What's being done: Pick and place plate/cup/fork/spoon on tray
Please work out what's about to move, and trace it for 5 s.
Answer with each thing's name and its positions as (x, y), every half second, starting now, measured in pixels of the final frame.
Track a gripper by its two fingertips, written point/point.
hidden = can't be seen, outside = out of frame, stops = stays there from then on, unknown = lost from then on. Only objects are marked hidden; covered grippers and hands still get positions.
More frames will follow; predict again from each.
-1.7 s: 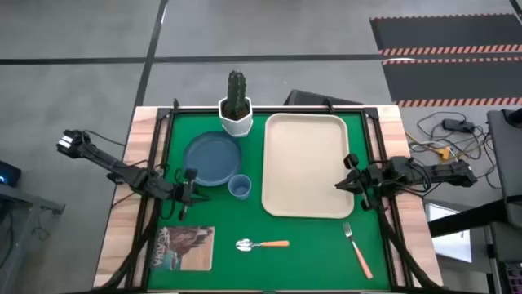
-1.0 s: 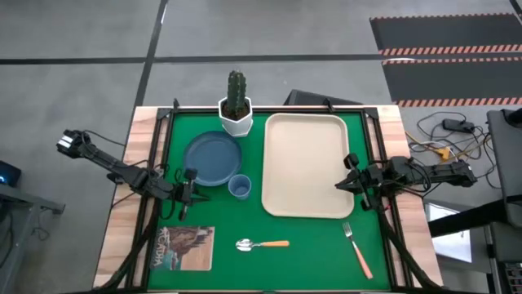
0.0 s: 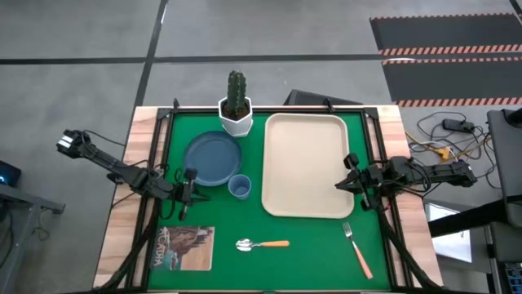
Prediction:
robot's left gripper: (209, 199)/(209, 199) (209, 199)/(209, 199) (209, 199)/(209, 199) (210, 197)/(210, 197) (212, 195)/(212, 195) (207, 185)/(207, 185) (204, 182)/(204, 182) (198, 169)/(198, 169) (210, 156)/(210, 156) (216, 159)/(216, 159) (211, 175)/(211, 175)
robot's right gripper: (336, 187)/(336, 187) (336, 187)/(336, 187) (336, 187)/(336, 187) (336, 187)/(336, 187) (340, 184)/(340, 184) (348, 169)/(348, 169) (356, 163)/(356, 163) (367, 168)/(367, 168) stops

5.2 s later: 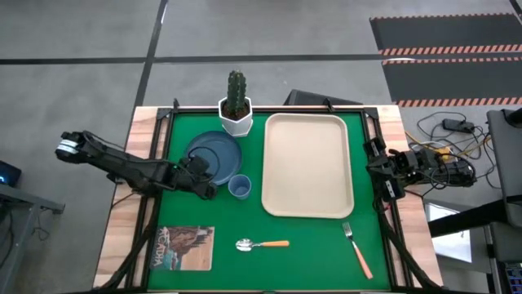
blue plate: (213, 158) (213, 158) (213, 158) (208, 157) (204, 155) (201, 149) (199, 139) (202, 128) (224, 135) (265, 160) (294, 172)
robot's left gripper: (212, 175)/(212, 175) (211, 177)/(211, 177) (208, 175)/(211, 183) (204, 178)/(206, 187) (206, 182)/(206, 182) (207, 174)/(207, 174) (207, 165)/(207, 165) (209, 155)/(209, 155) (228, 166)/(228, 166) (269, 193)/(269, 193) (293, 206)/(293, 206)
robot's right gripper: (364, 168)/(364, 168) (363, 168)/(363, 168) (362, 168)/(362, 168) (361, 169)/(361, 169) (359, 169)/(359, 169) (359, 169)/(359, 169) (359, 170)/(359, 169) (359, 170)/(359, 169) (369, 177)/(369, 177) (378, 183)/(378, 183) (383, 185)/(383, 185)

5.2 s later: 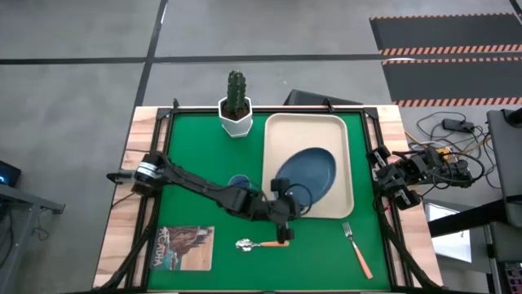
blue plate: (305, 177) (300, 172) (299, 169) (298, 172) (298, 172) (298, 172) (298, 172) (297, 168) (296, 160) (295, 158) (292, 153)
robot's left gripper: (302, 206)/(302, 206) (298, 201)/(298, 201) (297, 196)/(298, 196) (297, 190)/(298, 196) (288, 193)/(288, 200) (262, 181)/(262, 189) (245, 173)/(246, 180) stops
robot's right gripper: (383, 185)/(383, 185) (382, 185)/(382, 185) (381, 185)/(381, 185) (379, 185)/(379, 184) (327, 166)/(327, 166) (301, 166)/(301, 166) (290, 158)/(290, 158) (287, 148)/(287, 148) (284, 137)/(284, 137) (287, 160)/(287, 160) (280, 158)/(280, 158)

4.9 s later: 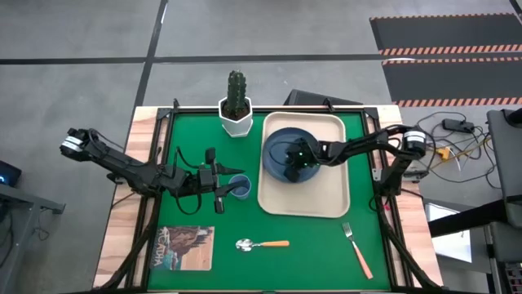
blue plate: (292, 155) (291, 143) stops
robot's left gripper: (244, 172)/(246, 180) (244, 172)/(246, 179) (244, 176)/(246, 183) (223, 196)/(223, 202) (219, 192)/(219, 198) (219, 190)/(219, 196) (219, 183)/(220, 189) stops
robot's right gripper: (282, 160)/(282, 159) (281, 143)/(281, 143) (282, 141)/(282, 141) (277, 184)/(277, 184) (248, 190)/(248, 190) (238, 193)/(238, 193) (238, 197)/(238, 190) stops

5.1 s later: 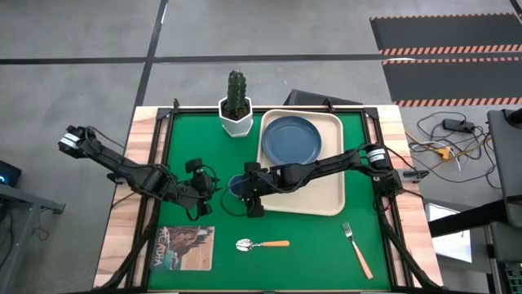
blue cup: (240, 187) (242, 183) (246, 178) (277, 180) (281, 180) (278, 182) stops
robot's left gripper: (219, 181)/(220, 187) (219, 181)/(221, 187) (221, 181)/(223, 186) (225, 181)/(226, 187) (225, 181)/(227, 187) (226, 180)/(228, 186) (227, 180)/(229, 186) (230, 188)/(231, 194) (238, 209)/(239, 214) stops
robot's right gripper: (237, 197)/(236, 187) (237, 192)/(236, 189) (243, 186)/(243, 186) (272, 189)/(272, 189) (277, 187)/(277, 187) (273, 190)/(273, 190) (268, 193)/(268, 185) (273, 196)/(273, 186) (283, 229)/(282, 219) (277, 251)/(276, 242) (273, 247)/(272, 239)

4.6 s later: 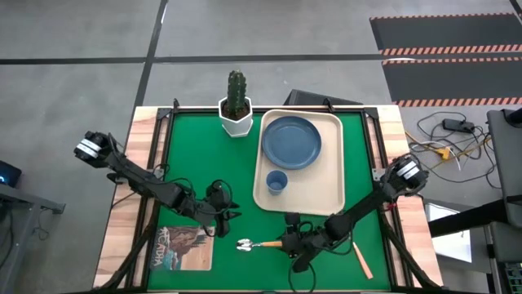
orange-handled spoon: (262, 244) (262, 244) (262, 246) (265, 243) (281, 209) (300, 169) (300, 171) (296, 176) stops
robot's right gripper: (277, 251)/(275, 243) (268, 250)/(267, 242) (265, 252)/(264, 244) (267, 251)/(266, 249) (288, 205)/(288, 203) (305, 168)/(305, 166) (301, 171)/(301, 169) (293, 177)/(293, 176) (293, 179)/(294, 174) (301, 183)/(302, 177) (327, 238)/(328, 234)

